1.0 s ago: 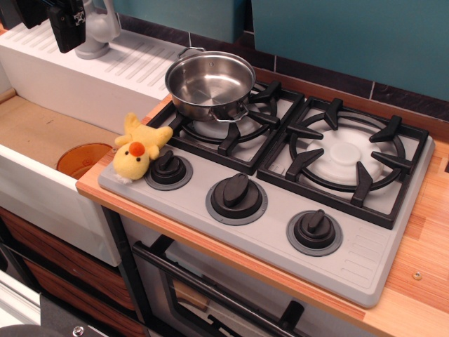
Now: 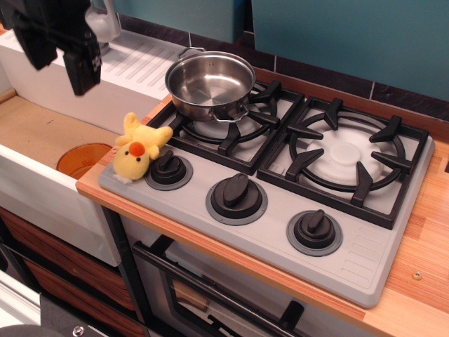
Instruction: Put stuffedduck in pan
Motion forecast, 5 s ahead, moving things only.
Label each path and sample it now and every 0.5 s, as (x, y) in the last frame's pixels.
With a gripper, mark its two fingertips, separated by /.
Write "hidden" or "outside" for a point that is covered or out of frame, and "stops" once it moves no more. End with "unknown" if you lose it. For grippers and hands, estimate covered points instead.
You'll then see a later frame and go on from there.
yellow stuffed duck: (138, 148) (138, 148) (138, 148) (138, 148) (136, 150) (127, 141) (121, 139) (107, 98) (102, 34) (135, 11) (175, 14)
black robot gripper: (42, 68)/(81, 94) (59, 87)/(105, 113) (84, 99)/(132, 124) (103, 119)/(146, 143) (107, 131)/(147, 153) (109, 136)/(140, 157) (112, 138)/(133, 154) (102, 99)/(118, 113) (98, 39)/(114, 52) (135, 15)/(150, 26) (174, 17)/(189, 29)

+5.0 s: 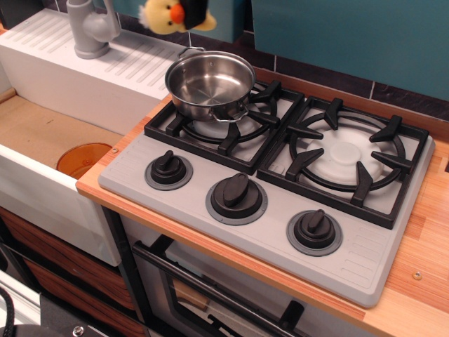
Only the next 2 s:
yellow stuffed duck: (175, 14) (186, 27) (208, 86) stops
black robot gripper: (174, 17)/(189, 29) (177, 18)/(196, 30) (158, 25)/(194, 34) (147, 27)/(183, 40) (138, 27)/(175, 44)

